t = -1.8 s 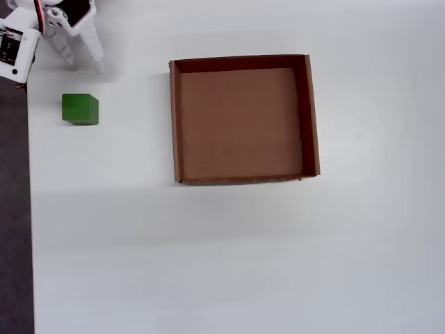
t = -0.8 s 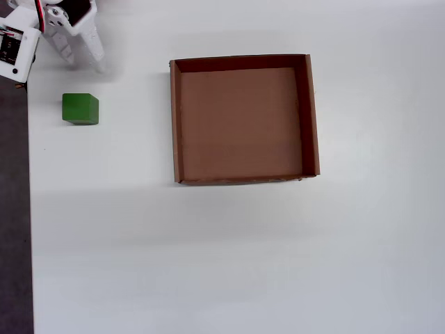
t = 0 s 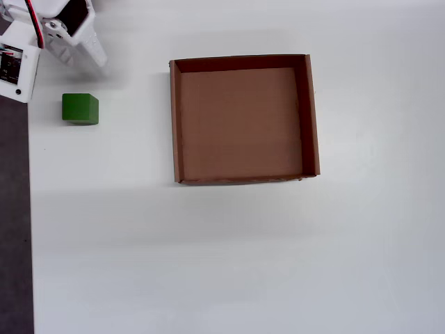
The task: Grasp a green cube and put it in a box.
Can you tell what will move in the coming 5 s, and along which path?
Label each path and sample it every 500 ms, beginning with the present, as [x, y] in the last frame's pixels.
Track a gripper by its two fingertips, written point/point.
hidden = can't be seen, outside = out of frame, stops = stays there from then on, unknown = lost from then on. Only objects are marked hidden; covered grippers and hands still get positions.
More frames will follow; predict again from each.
gripper: [67, 70]/[79, 80] [55, 80]/[68, 90] [49, 81]/[71, 97] [46, 91]/[73, 106] [41, 107]/[70, 119] [50, 122]/[78, 132] [60, 112]/[87, 121] [61, 108]/[78, 114] [60, 110]/[77, 116] [58, 121]/[75, 126] [57, 121]/[67, 124]

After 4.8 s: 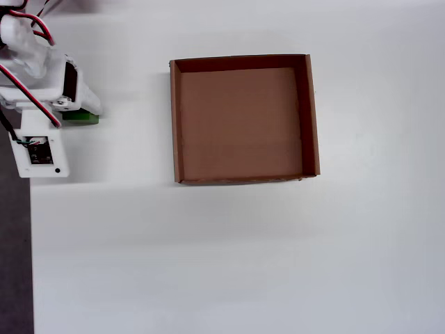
green cube: [80, 109] [85, 103] [91, 98] [127, 83] [183, 78] [206, 90] [211, 94] [207, 98] stops
gripper: [58, 121]/[70, 125] [57, 121]/[66, 124] [65, 112]/[74, 115] [110, 97]/[121, 97] [175, 95]/[185, 92] [197, 113]/[206, 110] [203, 115]/[212, 112] [203, 112]/[211, 110] [195, 114]/[209, 110] [107, 111]/[123, 114] [59, 55]/[71, 63]

